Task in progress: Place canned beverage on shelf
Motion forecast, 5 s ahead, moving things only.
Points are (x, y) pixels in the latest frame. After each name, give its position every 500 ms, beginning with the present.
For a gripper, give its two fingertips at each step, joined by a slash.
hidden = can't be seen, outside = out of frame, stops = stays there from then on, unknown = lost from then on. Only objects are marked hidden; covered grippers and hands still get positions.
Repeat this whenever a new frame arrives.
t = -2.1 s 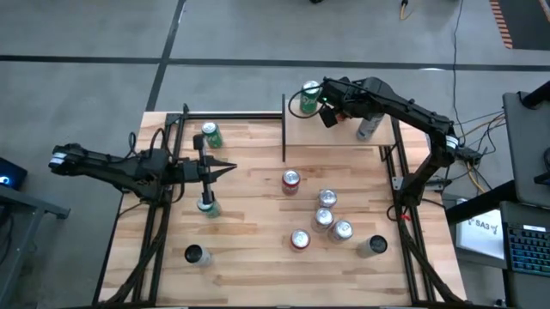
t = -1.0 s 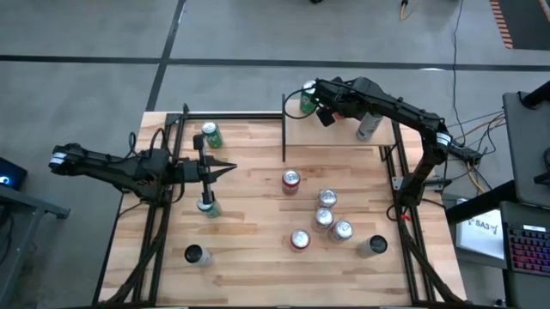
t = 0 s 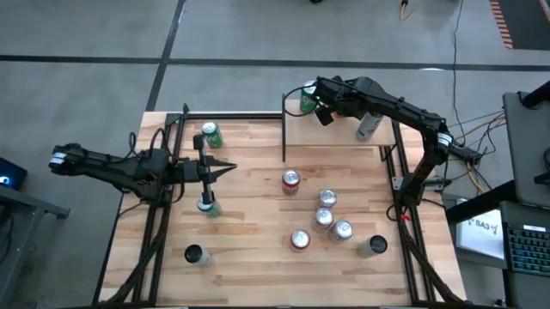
robot's left gripper: (237, 165)/(237, 165) (237, 165)/(237, 165) (237, 164)/(237, 164) (253, 180)/(253, 180) (261, 185)/(261, 185) (258, 192)/(258, 192) (258, 200)/(258, 200) (263, 202)/(263, 202) stops
robot's right gripper: (343, 101)/(343, 101) (343, 98)/(343, 98) (331, 114)/(331, 114) (321, 159)/(321, 159) (314, 182)/(314, 182) (316, 186)/(316, 186) (330, 186)/(330, 186) (332, 194)/(332, 194) (332, 191)/(332, 191) (331, 196)/(332, 184) (333, 202)/(335, 183)

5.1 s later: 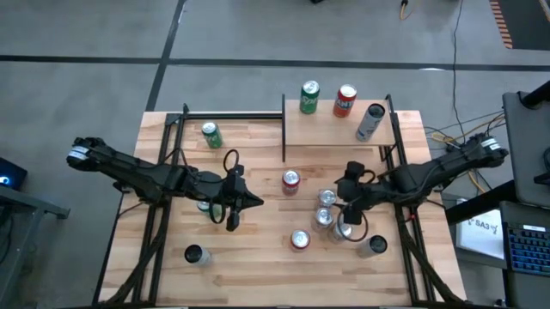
silver Diet Coke can: (326, 202) (326, 200) (324, 197) (321, 195) (318, 183) (305, 161) (298, 139) (300, 128) stops
robot's right gripper: (332, 204)/(333, 184) (331, 205)/(333, 186) (324, 205)/(325, 187) (321, 201)/(322, 187) (319, 193)/(321, 178) (309, 163)/(314, 148) (300, 138)/(308, 123) (301, 128)/(310, 115) (304, 128)/(313, 116) (301, 128)/(310, 116) (299, 127)/(308, 115)

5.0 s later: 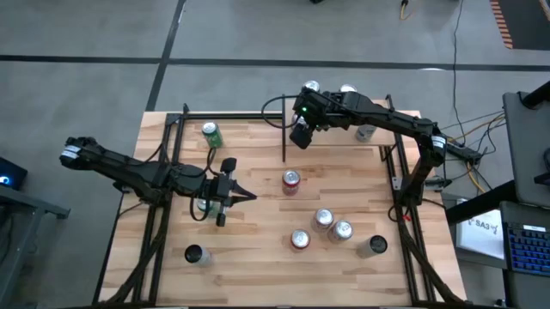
robot's left gripper: (257, 197)/(257, 197) (257, 197)/(257, 197) (253, 184)/(253, 184) (246, 182)/(246, 182) (246, 182)/(246, 182) (246, 182)/(246, 182) (246, 183)/(246, 183) (246, 183)/(246, 183) (246, 183)/(246, 183) (246, 183)/(246, 183) (252, 186)/(252, 186)

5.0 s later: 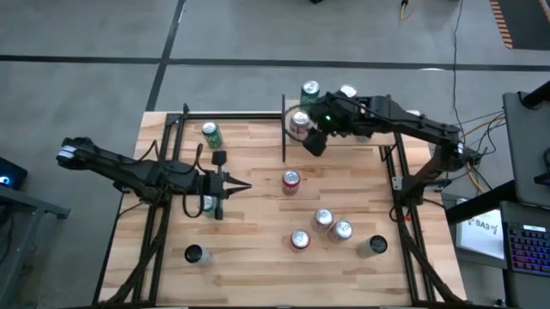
robot's left gripper: (252, 186)/(252, 186) (258, 183)/(258, 183) (255, 175)/(255, 175) (253, 166)/(253, 166) (247, 171)/(247, 171) stops
robot's right gripper: (308, 129)/(316, 117) (314, 126)/(314, 126) (314, 96)/(314, 96) (315, 85)/(315, 85) (313, 96)/(313, 96) (316, 86)/(316, 86) (313, 84)/(313, 84) (313, 86)/(313, 86) (314, 89)/(314, 89) (316, 91)/(316, 91) (316, 83)/(316, 83)

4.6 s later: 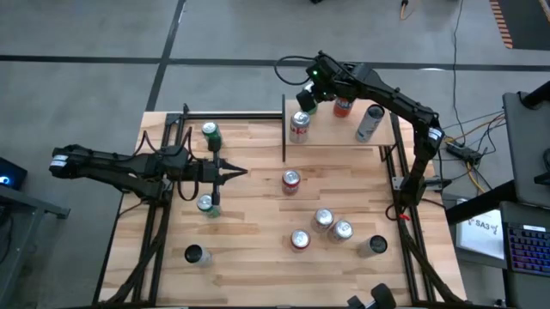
green Sprite can: (310, 98) (311, 99) (311, 99) (314, 100) (318, 100) (321, 100) hidden hidden hidden (322, 100) (322, 100)
robot's right gripper: (316, 91)/(316, 91) (314, 81)/(314, 81) (310, 84)/(310, 84) (317, 84)/(317, 84) (320, 86)/(320, 86) (321, 84)/(321, 84) (318, 90)/(318, 90) (319, 93)/(319, 93) (314, 101)/(314, 101) (313, 138)/(313, 137) (313, 159)/(313, 159)

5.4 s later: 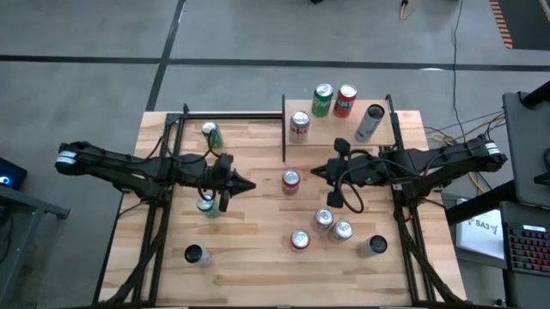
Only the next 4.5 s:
robot's left gripper: (256, 187)/(256, 187) (256, 205)/(256, 205) (270, 214)/(270, 214) (274, 216)/(274, 216) (276, 203)/(277, 208) (277, 185)/(284, 203) (278, 181)/(287, 198) (276, 177)/(286, 197) (282, 173)/(292, 192) (288, 174)/(298, 192)
robot's right gripper: (311, 171)/(311, 171) (315, 192)/(315, 191) (332, 208)/(332, 208) (340, 227)/(340, 227) (336, 228)/(336, 228) (333, 226)/(333, 226) (331, 224)/(331, 224) (330, 223)/(330, 223) (330, 219)/(330, 219) (326, 213)/(326, 213)

